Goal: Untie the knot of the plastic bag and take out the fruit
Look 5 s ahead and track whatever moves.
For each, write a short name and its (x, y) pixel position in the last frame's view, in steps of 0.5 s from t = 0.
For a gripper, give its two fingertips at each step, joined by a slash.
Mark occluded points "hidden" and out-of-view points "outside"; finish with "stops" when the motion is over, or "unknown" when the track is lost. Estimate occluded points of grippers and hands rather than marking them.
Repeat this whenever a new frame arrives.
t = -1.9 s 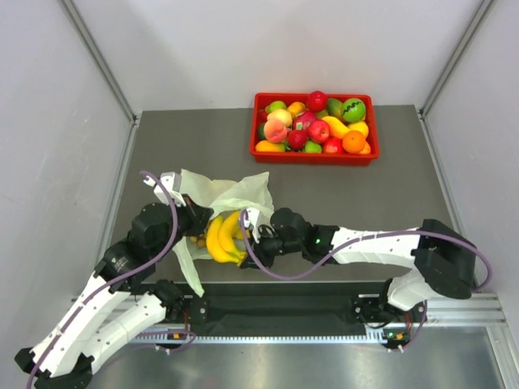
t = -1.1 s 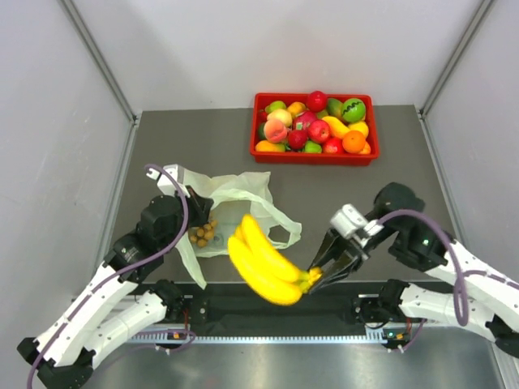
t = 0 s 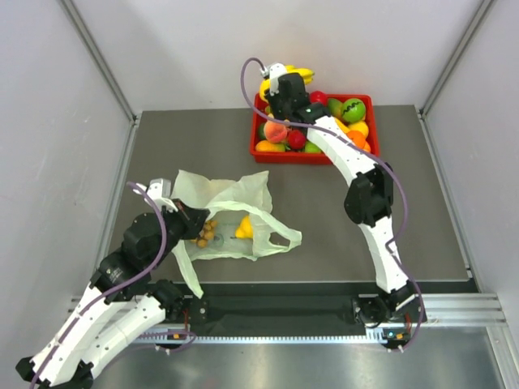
pale green plastic bag: (228, 218) (228, 218) (228, 218) (226, 218) (224, 217) (220, 215) (219, 214) (214, 212) (214, 211) (219, 212) (223, 214)
large yellow banana bunch: (283, 84) (280, 94) (278, 102) stops
brown longan cluster: (203, 232) (203, 232) (203, 232) (203, 231) (203, 230) (197, 228) (196, 229) (196, 230) (204, 236) (226, 251) (249, 266)
robot's left gripper: (208, 210)/(208, 210) (207, 214)/(207, 214) (207, 214)/(207, 214) (206, 212)/(206, 212) (199, 203)/(199, 203) (190, 197)/(190, 197) (190, 196)/(190, 196) (182, 195)/(182, 195) (184, 195)/(184, 195) (192, 199)/(192, 199) (197, 199)/(197, 199)
robot's right gripper: (272, 111)/(275, 109) (266, 119)/(275, 114) (265, 116)/(289, 106) (251, 159)/(271, 140) (226, 271)/(237, 244) (202, 249)/(220, 227) (175, 226)/(194, 206) (173, 213)/(188, 201) (189, 207)/(189, 206) (225, 217)/(225, 217) (232, 248)/(232, 248)

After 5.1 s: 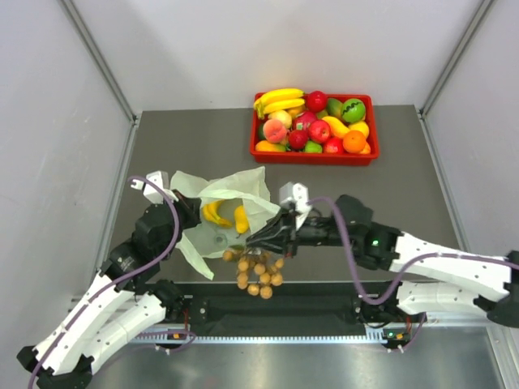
pale green plastic bag: (225, 214) (229, 215) (232, 216) (234, 216) (233, 216) (232, 215) (231, 214) (230, 215) (231, 213) (234, 212) (238, 213)
brown longan cluster: (255, 271) (277, 196) (288, 138) (293, 113) stops
yellow pear: (242, 219) (244, 219) (244, 219) (244, 219) (245, 219) (244, 219) (244, 217) (246, 216) (249, 216) (252, 229) (259, 243)
robot's left gripper: (199, 199)/(199, 199) (205, 203)/(205, 203) (213, 206)/(213, 206) (215, 207)/(215, 207) (217, 207)/(217, 207) (217, 202)/(217, 202) (201, 191)/(201, 191) (217, 201)/(217, 201) (219, 204)/(219, 204) (218, 204)/(218, 204) (222, 205)/(222, 205)
robot's right gripper: (246, 239)/(247, 238) (308, 117)/(309, 117) (303, 79)/(304, 79) (291, 95)/(321, 92) (262, 191)/(283, 168) (232, 255)/(233, 254) (214, 240)/(231, 227) (243, 210)/(264, 207) (243, 212)/(263, 208) (246, 225)/(261, 216) (256, 275)/(253, 256)

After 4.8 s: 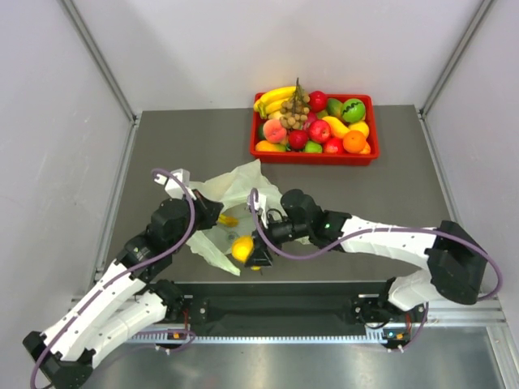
yellow pear: (245, 251) (290, 226) hidden hidden hidden (335, 107) stops
robot's left gripper: (221, 204)/(221, 204) (223, 204)/(223, 204) (223, 202)/(223, 202) (219, 202)/(219, 202) (217, 203)/(217, 203) (215, 205)/(215, 205) (215, 206)/(215, 206) (213, 211)/(213, 211) (215, 213)/(215, 213) (220, 211)/(220, 211) (215, 208)/(215, 208)
robot's right gripper: (244, 262)/(248, 246) (286, 241)/(285, 217) (324, 122)/(345, 122) (325, 97)/(345, 97) (326, 104)/(346, 100) (324, 106)/(350, 101) (302, 131)/(328, 120) (247, 250)/(249, 246) (231, 244)/(244, 227) (220, 232)/(235, 214) (216, 227)/(225, 215)

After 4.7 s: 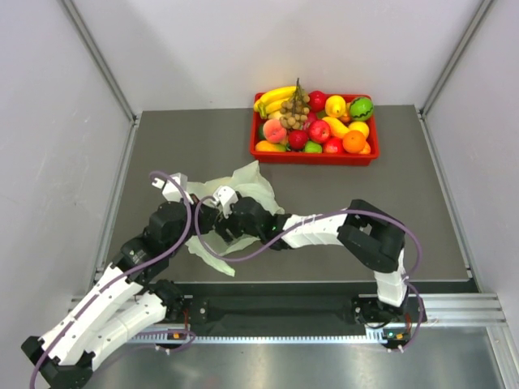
pale green plastic bag: (232, 211) (230, 211) (231, 211) (233, 212) (235, 212) (236, 212) (236, 214) (233, 217) (230, 219) (228, 220) (226, 221)
small yellow banana bunch: hidden hidden hidden hidden (243, 251) (292, 197) (341, 111) (355, 106) (352, 111) (356, 117) (360, 126)
robot's left gripper: (217, 210)/(217, 210) (213, 208)/(213, 208) (213, 208)/(213, 208) (214, 211)/(214, 211) (213, 210)/(213, 210) (214, 209)/(214, 209) (213, 209)/(213, 209) (210, 212)/(210, 212) (206, 214)/(206, 214) stops
robot's right gripper: (216, 230)/(230, 212) (216, 228)/(226, 215) (224, 227)/(228, 222) (236, 242)/(237, 240) (265, 285)/(264, 283) (278, 215)/(278, 212) (333, 125)/(336, 125) (333, 123)/(335, 122) (331, 126)/(333, 125) (325, 130)/(339, 126) (323, 130)/(345, 124)

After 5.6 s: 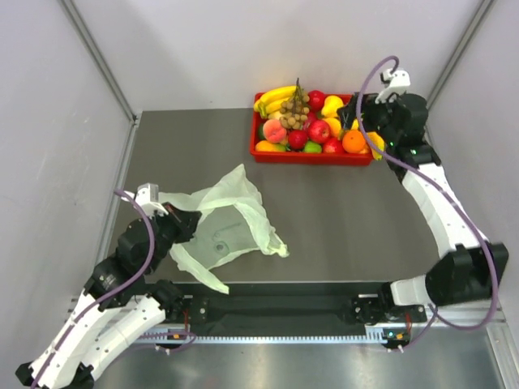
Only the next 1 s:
robot's left gripper: (199, 212)/(199, 212) (186, 212)/(211, 210) (188, 209)/(212, 212)
robot's right gripper: (339, 110)/(368, 107) (346, 164)/(373, 151) (353, 198)/(379, 186)

